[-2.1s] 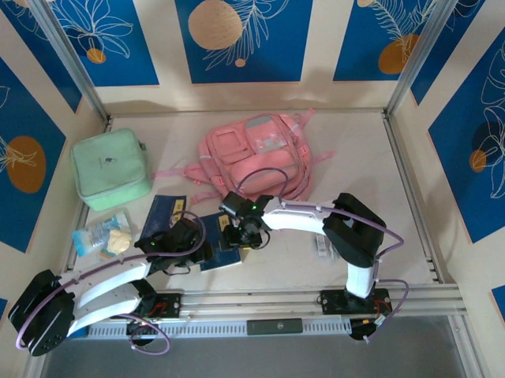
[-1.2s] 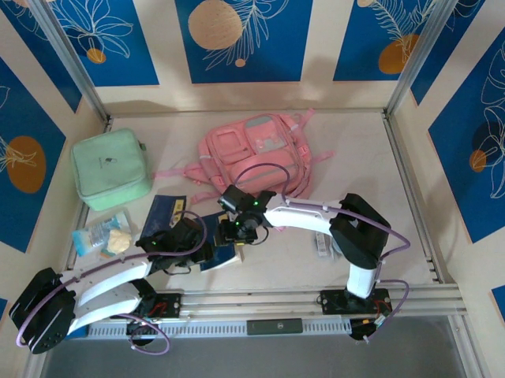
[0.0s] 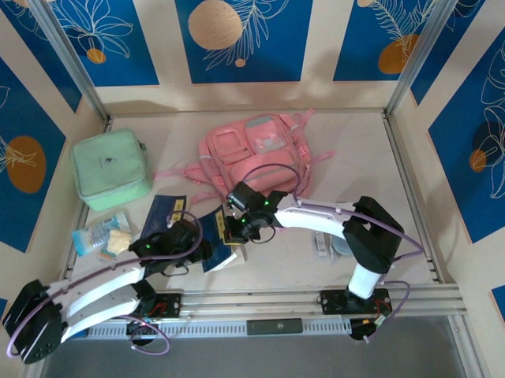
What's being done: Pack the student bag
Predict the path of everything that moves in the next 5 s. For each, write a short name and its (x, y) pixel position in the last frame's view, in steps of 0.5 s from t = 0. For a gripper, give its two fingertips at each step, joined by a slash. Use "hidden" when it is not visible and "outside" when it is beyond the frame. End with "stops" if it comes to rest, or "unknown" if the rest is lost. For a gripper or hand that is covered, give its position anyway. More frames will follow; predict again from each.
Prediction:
blue book with yellow label: (217, 239) (221, 212) (237, 191) (236, 187) (242, 183) (249, 180) (256, 180) (261, 177) (261, 174) (259, 171) (271, 173)
robot's left gripper: (194, 254)/(208, 250) (185, 221)/(203, 217) (219, 207)/(231, 205) (231, 198)/(233, 198) (236, 196)/(238, 195) (242, 192)/(244, 191) (245, 193)/(248, 192) (249, 190)/(250, 190) (252, 185)/(254, 185) (250, 184)/(251, 184) (252, 187)/(257, 186)
robot's right gripper: (228, 241)/(228, 241) (239, 219)/(240, 219) (252, 198)/(252, 198) (255, 199)/(255, 199) (258, 195)/(269, 203) (255, 198)/(257, 201) (266, 197)/(266, 198) (268, 192)/(275, 202) (268, 188)/(272, 201) (276, 189)/(278, 197) (279, 194)/(280, 195)

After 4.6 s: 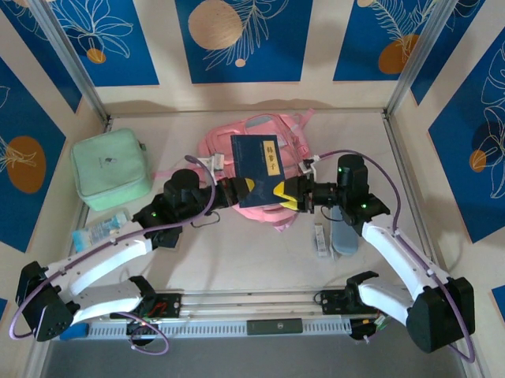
pink backpack: (255, 165) (255, 165) (255, 165) (255, 165) (254, 168) (253, 173) (252, 179) stops
blue book with yellow label: (259, 171) (274, 173) (298, 174) (323, 174) (327, 179) (299, 191) (271, 202) (262, 183) (258, 175) (256, 171) hidden
robot's left gripper: (251, 183)/(252, 183) (247, 186)/(258, 185) (262, 189)/(276, 200) (290, 190)/(297, 198) (293, 193)/(293, 194) (280, 161)/(281, 161) (272, 159)/(273, 160) (272, 156)/(273, 156) (272, 155)/(273, 156) (272, 153)/(272, 154) (271, 162)/(275, 165)
robot's right gripper: (274, 191)/(276, 197) (287, 190)/(287, 191) (330, 184)/(331, 185) (338, 189)/(339, 190) (339, 190)/(339, 191) (322, 196)/(323, 198) (281, 215)/(282, 216) (269, 188)/(278, 193) (266, 208)/(267, 208) (259, 193)/(260, 193) (270, 194)/(274, 195)

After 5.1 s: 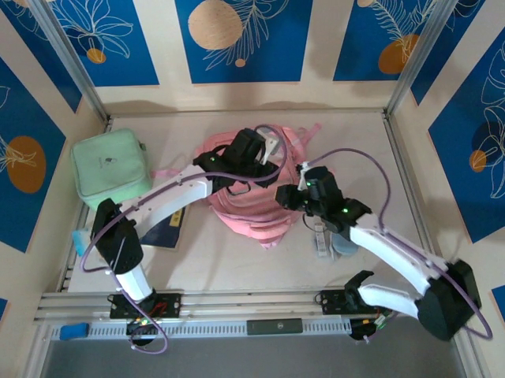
dark navy book with yellow label: (164, 221) (164, 221) (164, 221) (164, 221) (164, 221) (165, 222) (166, 222) (173, 226) stops
robot's left gripper: (270, 169)/(277, 172) (190, 199)/(209, 199) (145, 222)/(168, 213) (150, 221)/(173, 210) (153, 234)/(176, 220) (144, 219)/(169, 207) (148, 219)/(172, 207) (154, 239)/(175, 225) (155, 244)/(172, 232) stops
robot's right gripper: (278, 192)/(283, 193) (256, 215)/(267, 214) (214, 228)/(226, 226) (213, 227)/(225, 226) (217, 222)/(228, 221) (217, 222)/(228, 221) (218, 220)/(229, 220) (204, 224)/(218, 223) (191, 226)/(204, 224) (186, 224)/(197, 223) (188, 224)/(195, 223)

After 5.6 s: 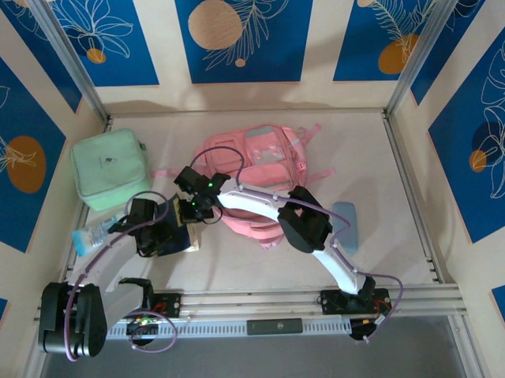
dark navy book with yellow label: (173, 225) (187, 204) (205, 177) (219, 175) (234, 173) (240, 165) (248, 160) (255, 162) (302, 164) (335, 170) (337, 174)
robot's left gripper: (156, 245)/(170, 235) (139, 222)/(160, 208) (153, 195)/(173, 183) (198, 185)/(209, 179) (226, 182)/(228, 181) (235, 172)/(236, 171) (238, 168)/(240, 167) (236, 170)/(238, 169) (235, 182)/(249, 184) (278, 207)/(289, 217) (283, 213)/(286, 216)
robot's right gripper: (186, 222)/(186, 222) (181, 215)/(181, 215) (226, 177)/(226, 177) (252, 174)/(252, 174) (256, 174)/(256, 174) (260, 179)/(268, 186) (257, 180)/(259, 184) (262, 184)/(262, 184) (302, 174)/(303, 175) (336, 187)/(336, 188) (337, 188)/(337, 189)

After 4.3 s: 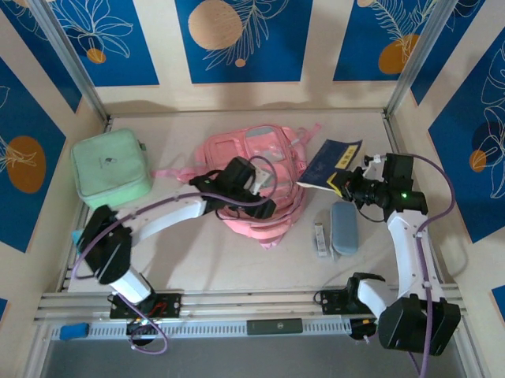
dark navy book with yellow label: (330, 165) (339, 174) (334, 174) (326, 178) (327, 178) (326, 181) (313, 187) (273, 194) (255, 190) (249, 185) (246, 182)
robot's left gripper: (260, 203)/(273, 210) (282, 209)/(289, 217) (283, 210)/(284, 210) (279, 202)/(279, 202) (277, 208)/(284, 214) (279, 208)/(280, 209) (275, 185)/(275, 186) (265, 160)/(266, 160) (258, 157)/(258, 157) (255, 154)/(256, 154) (255, 154)/(255, 154)
robot's right gripper: (329, 181)/(330, 182) (337, 188)/(338, 189) (334, 190)/(335, 191) (327, 193)/(328, 194) (330, 193)/(331, 194) (330, 195)/(331, 196) (322, 202)/(323, 203) (279, 217)/(280, 218) (264, 200)/(265, 201) (253, 196)/(256, 198) (260, 202)/(268, 205)

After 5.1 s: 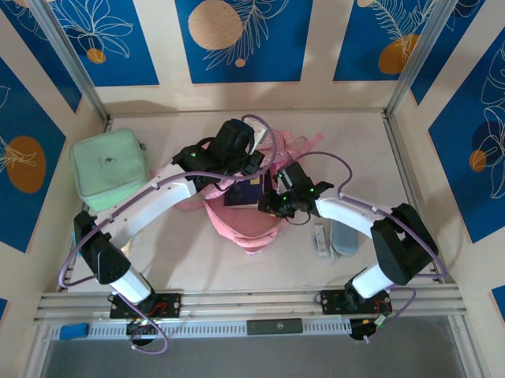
pink backpack: (243, 184) (243, 184) (245, 184) (247, 184) (248, 183) (249, 182) (242, 174) (230, 166) stops
dark navy book with yellow label: (245, 181) (245, 176) (245, 169) hidden hidden hidden hidden hidden hidden hidden hidden
robot's left gripper: (255, 154)/(255, 154) (256, 157)/(256, 157) (256, 161)/(257, 161) (238, 198)/(253, 204) (185, 203)/(203, 197) (197, 192)/(204, 188) (205, 188)/(205, 188) (213, 201)/(214, 200) stops
robot's right gripper: (261, 208)/(266, 210) (251, 201)/(251, 201) (259, 198)/(263, 198) (289, 208)/(298, 212) (265, 233)/(277, 238) (261, 232)/(274, 237) (273, 198)/(285, 205) (279, 181)/(294, 185) (233, 224)/(244, 222) (222, 213)/(233, 211) (243, 210)/(250, 209)

